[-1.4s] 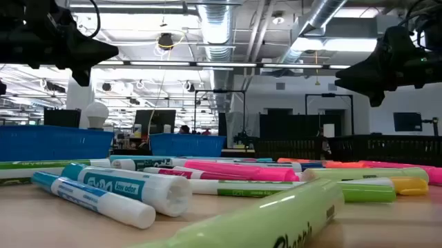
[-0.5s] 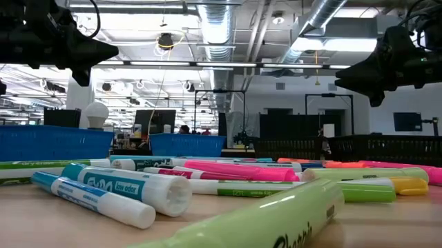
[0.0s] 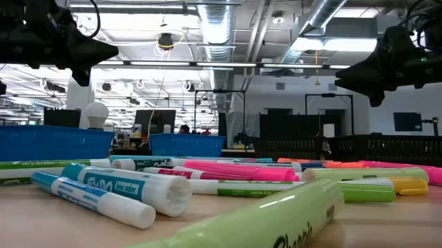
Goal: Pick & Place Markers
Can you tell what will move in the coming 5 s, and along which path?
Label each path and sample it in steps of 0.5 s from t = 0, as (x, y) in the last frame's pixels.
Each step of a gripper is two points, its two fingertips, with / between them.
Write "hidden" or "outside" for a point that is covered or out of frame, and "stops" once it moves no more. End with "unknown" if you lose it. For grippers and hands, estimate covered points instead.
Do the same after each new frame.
teal highlighter: (144, 158) (144, 158) (144, 158) (144, 158) (144, 158) (144, 158) (144, 158) (144, 158) (144, 158) (143, 158) (143, 125)
robot's left gripper: (118, 52)/(117, 52) (118, 52)/(117, 52) (118, 52)/(117, 52) (118, 52)/(117, 51) (118, 51)/(117, 50) (115, 50)/(114, 49) (132, 12)/(127, 4) (175, 58)/(170, 47) (144, 133)/(141, 128) (134, 169)/(131, 170) (138, 135)/(137, 133)
robot's right gripper: (335, 78)/(334, 85) (335, 78)/(334, 85) (335, 78)/(334, 85) (335, 78)/(334, 85) (335, 78)/(334, 85) (335, 78)/(334, 85) (333, 71)/(334, 80) (335, 56)/(336, 64) (331, 4)/(326, 15) (272, 20)/(270, 28) (260, 26)/(258, 33)

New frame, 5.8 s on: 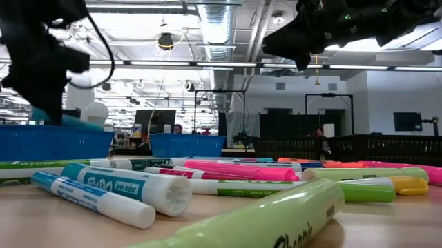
teal highlighter: (233, 161) (233, 161) (234, 161) (232, 157) (213, 132) (194, 107) (189, 100) (188, 97) (188, 97) (177, 98) (120, 104)
robot's left gripper: (53, 124)/(57, 124) (47, 141)/(54, 142) (125, 87)/(128, 81) (144, 86)/(146, 81) (166, 94)/(167, 89) (183, 100)/(183, 92) (182, 103)/(181, 97) (185, 98)/(185, 92) (185, 96)/(185, 93) (179, 101)/(179, 97) (101, 94)/(102, 90)
robot's right gripper: (263, 43)/(262, 50) (252, 64)/(251, 70) (249, 139)/(248, 142) (256, 171)/(254, 171) (236, 130)/(235, 131) (209, 109)/(209, 111) (204, 102)/(204, 105) (204, 104)/(205, 107) (202, 101)/(202, 104) (203, 102)/(204, 106) (206, 105)/(207, 111)

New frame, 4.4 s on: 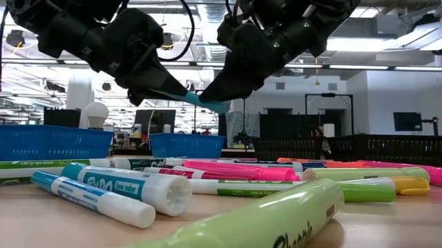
teal highlighter: (188, 97) (131, 102) (75, 108) hidden hidden hidden hidden hidden hidden hidden hidden
thin white marker with teal cap: (222, 160) (222, 160) (222, 160) (222, 160) (222, 160) (222, 160) (222, 160) (222, 160) (222, 160) (208, 137) (193, 124)
blue plastic basket: (51, 145) (51, 145) (51, 145) (48, 145) (53, 144) (62, 144) (66, 144) stops
robot's left gripper: (184, 98)/(185, 94) (112, 98)/(112, 95) (64, 108)/(67, 105) (66, 134)/(70, 135) (92, 126)/(97, 124) (140, 91)/(141, 85) (154, 113)/(154, 106) (167, 110)/(168, 103) (168, 109)/(169, 102) stops
robot's right gripper: (200, 99)/(201, 103) (206, 105)/(207, 110) (207, 106)/(207, 111) (205, 105)/(206, 109) (204, 103)/(205, 108) (198, 88)/(196, 94) (193, 92)/(190, 96) (224, 143)/(223, 143) (232, 178)/(231, 176) (203, 129)/(204, 128) (204, 124)/(204, 124)

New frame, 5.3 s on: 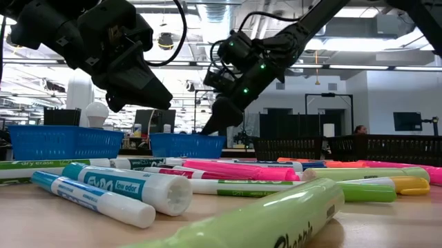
pink and white Expo marker: (211, 164) (211, 164) (211, 164) (211, 164) (211, 164) (211, 164) (211, 164) (211, 164) (211, 164) (211, 151) (211, 137)
robot's left gripper: (170, 106)/(171, 99) (170, 106)/(171, 100) (170, 106)/(171, 100) (170, 106)/(171, 99) (170, 106)/(171, 99) (169, 106)/(170, 99) (172, 106)/(173, 100) (172, 106)/(173, 100) (171, 106)/(172, 100) (171, 102)/(172, 95) (179, 93)/(180, 87)
robot's right gripper: (200, 134)/(202, 132) (189, 125)/(190, 122) (204, 158)/(205, 156) (204, 167)/(204, 165) (231, 148)/(231, 147) (301, 117)/(301, 117) (318, 148)/(319, 146) (292, 127)/(295, 124) (257, 127)/(255, 129) (236, 186)/(235, 182) (218, 132)/(218, 131)

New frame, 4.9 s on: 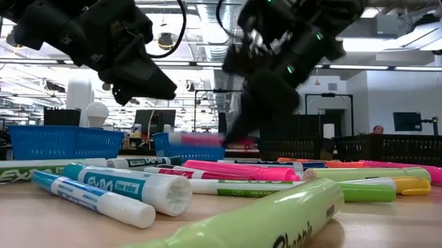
pink and white Expo marker: (211, 141) (208, 124) hidden hidden hidden hidden hidden hidden hidden hidden hidden
dark green Expo marker: (144, 163) (145, 163) (146, 163) (146, 163) (146, 163) (146, 163) (144, 161) (166, 120) hidden hidden hidden
blue plastic basket: (191, 147) (191, 147) (197, 147) stops
robot's left gripper: (175, 96)/(176, 90) (184, 90)/(185, 83) (184, 90)/(185, 83) (180, 89)/(181, 80) (181, 87)/(182, 76) (164, 136)/(166, 129) (160, 174)/(162, 175) (187, 97)/(190, 96) (205, 116)/(208, 115) (201, 136)/(206, 136) (214, 89)/(217, 85)
robot's right gripper: (222, 142)/(222, 141) (213, 116)/(213, 114) (215, 137)/(215, 135) (208, 132)/(209, 126) (244, 97)/(240, 91) (284, 88)/(280, 89) (272, 78)/(269, 79) (272, 77)/(269, 79) (268, 71)/(265, 73) (269, 72)/(266, 74) (268, 77)/(266, 79)

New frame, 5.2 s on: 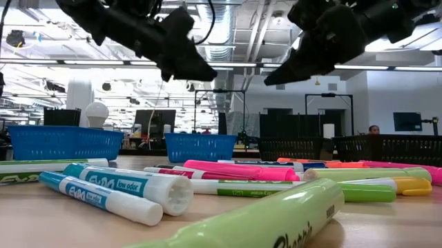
thin white marker with teal cap: hidden hidden hidden hidden hidden hidden hidden hidden (188, 112) (200, 85) (204, 70)
blue plastic basket: (200, 147) (200, 147) (196, 145) (193, 145) (190, 147) (190, 147) (191, 145) (191, 145) (179, 147) stops
robot's left gripper: (212, 80)/(215, 77) (199, 142)/(202, 142) (191, 154)/(193, 155) (184, 159)/(185, 159) (190, 137)/(190, 137) (189, 121)/(189, 121) (178, 163)/(180, 164) (178, 163)/(178, 163) (190, 113)/(191, 113) (206, 83)/(206, 82) (210, 69)/(210, 67)
robot's right gripper: (266, 81)/(264, 83) (260, 85)/(258, 87) (259, 86)/(258, 88) (259, 86)/(258, 88) (259, 85)/(257, 87) (258, 84)/(257, 87) (258, 83)/(257, 85) (258, 83)/(257, 85) (258, 83)/(257, 85) (245, 80)/(244, 84) (210, 68)/(211, 73)

